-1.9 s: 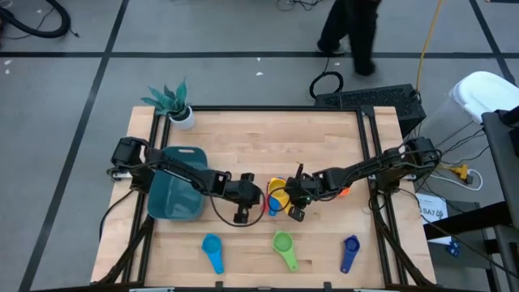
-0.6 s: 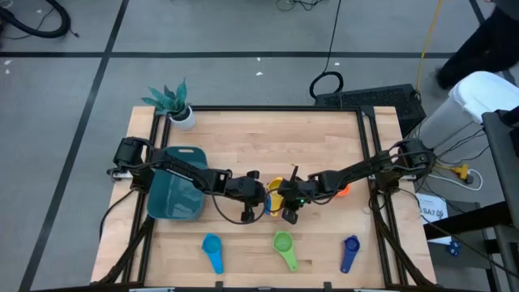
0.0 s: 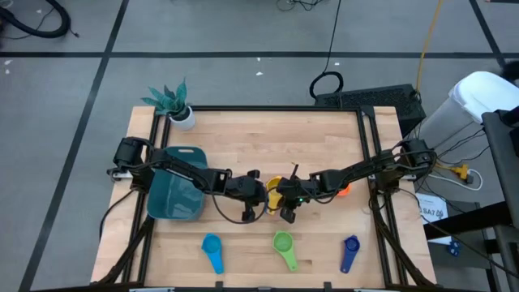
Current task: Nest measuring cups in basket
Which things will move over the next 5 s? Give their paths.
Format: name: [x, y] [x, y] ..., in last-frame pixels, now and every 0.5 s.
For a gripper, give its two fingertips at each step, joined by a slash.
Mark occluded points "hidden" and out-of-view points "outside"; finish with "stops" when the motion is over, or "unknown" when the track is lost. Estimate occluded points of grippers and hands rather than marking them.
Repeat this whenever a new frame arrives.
green measuring cup: [285, 248] [285, 248] [285, 248] [285, 248] [285, 248] [285, 248] [285, 248] [286, 248] [288, 245] [286, 231] [278, 199]
robot's left gripper: [268, 201]/[268, 202] [264, 189]/[264, 189] [256, 203]/[255, 205] [243, 218]/[241, 224] [230, 224]/[229, 231] [232, 228]/[230, 234] [232, 228]/[230, 234] [234, 225]/[232, 231] [234, 225]/[232, 231] [234, 224]/[232, 230] [237, 217]/[235, 222]
robot's right gripper: [276, 204]/[276, 204] [285, 197]/[285, 197] [295, 215]/[295, 212] [295, 240]/[294, 236] [304, 245]/[302, 238] [294, 248]/[295, 237] [288, 241]/[292, 232] [284, 239]/[288, 231] [287, 233]/[288, 232] [281, 220]/[281, 219] [274, 187]/[274, 187]

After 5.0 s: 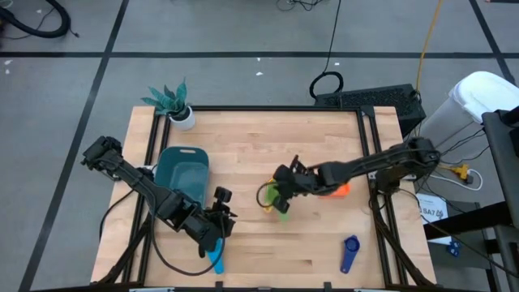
robot's right gripper: [274, 187]/[274, 187] [278, 178]/[278, 178] [277, 181]/[277, 181] [277, 181]/[278, 181] [278, 180]/[278, 180] [276, 182]/[279, 179] [276, 175]/[279, 170] [270, 178]/[270, 176] [277, 179]/[277, 179] [274, 179]/[274, 179] [271, 177]/[271, 177]

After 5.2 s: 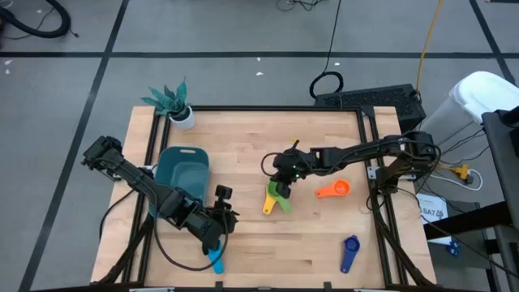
green measuring cup: [279, 193] [279, 193] [279, 193] [277, 193] [276, 193] [275, 194] [275, 194] [275, 194] [275, 194] [273, 194] [257, 189]
robot's left gripper: [240, 215]/[238, 221] [243, 209]/[241, 215] [245, 190]/[244, 195] [248, 190]/[248, 196] [249, 190]/[248, 196] [245, 182]/[244, 188] [250, 192]/[250, 196] [253, 195]/[252, 200] [254, 198]/[254, 198] [259, 204]/[259, 205] [264, 206]/[264, 206]
robot's right gripper: [271, 180]/[271, 180] [273, 180]/[273, 180] [295, 193]/[295, 193] [291, 198]/[291, 198] [277, 206]/[277, 206] [283, 206]/[283, 206] [282, 205]/[282, 205] [278, 210]/[278, 210] [274, 210]/[274, 210] [269, 208]/[269, 208] [268, 205]/[268, 205]

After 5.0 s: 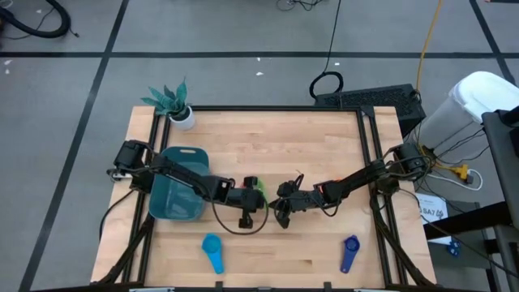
robot's left gripper: [264, 206]/[264, 206] [260, 206]/[260, 206] [255, 208]/[255, 208] [242, 214]/[242, 214] [212, 231]/[212, 231] [211, 234]/[206, 241] [217, 231]/[210, 239] [216, 237]/[212, 241] [218, 237]/[212, 243] [219, 238]/[216, 242] [218, 240]/[217, 241]
robot's right gripper: [268, 205]/[268, 205] [268, 205]/[268, 205] [271, 206]/[271, 206] [281, 202]/[281, 202] [286, 206]/[286, 206] [286, 210]/[286, 210] [288, 216]/[288, 216] [289, 218]/[289, 218] [289, 219]/[289, 219] stops

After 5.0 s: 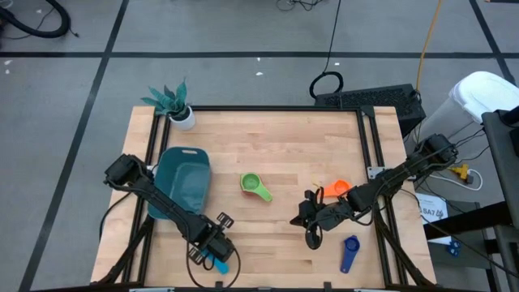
light blue measuring cup: [213, 255] [217, 256] [234, 229] [248, 205] [251, 194] [254, 186] stops
robot's left gripper: [218, 241]/[217, 242] [222, 242]/[221, 243] [235, 214]/[235, 214] [252, 184]/[251, 184] [255, 173]/[255, 173] [254, 173]/[253, 174] [254, 172]/[253, 174] [254, 173]/[253, 175] [255, 170]/[252, 177] [261, 172]/[258, 180] [273, 193]/[269, 201]
robot's right gripper: [290, 222]/[290, 222] [291, 222]/[291, 222] [291, 222]/[291, 222] [295, 228]/[295, 228] [301, 227]/[301, 227] [301, 225]/[301, 225] [301, 226]/[301, 226] [301, 227]/[301, 227] [300, 230]/[300, 230] [317, 199]/[317, 199] [341, 185]/[345, 181]

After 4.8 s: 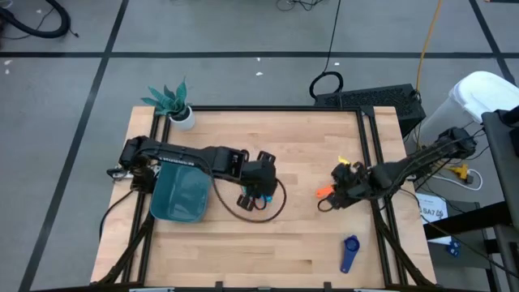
orange measuring cup: [335, 190] [335, 190] [335, 190] [336, 190] [339, 192] [322, 204] [323, 205] [322, 206] [322, 206] [305, 198] [287, 190]
robot's left gripper: [271, 183]/[268, 190] [272, 203]/[268, 210] [270, 197]/[267, 203] [268, 192]/[265, 198] [266, 191]/[263, 197] [266, 191]/[263, 197] [266, 192]/[263, 198] [266, 192]/[263, 199] [264, 192]/[261, 198] [251, 186]/[249, 192] [238, 172]/[238, 179]
robot's right gripper: [332, 185]/[335, 182] [350, 190]/[355, 187] [350, 192]/[354, 189] [340, 195]/[343, 191] [345, 200]/[347, 197] [341, 196]/[343, 192] [324, 195]/[326, 190] [318, 200]/[321, 193] [318, 202]/[319, 197] [310, 200]/[310, 200] [291, 176]/[291, 176]

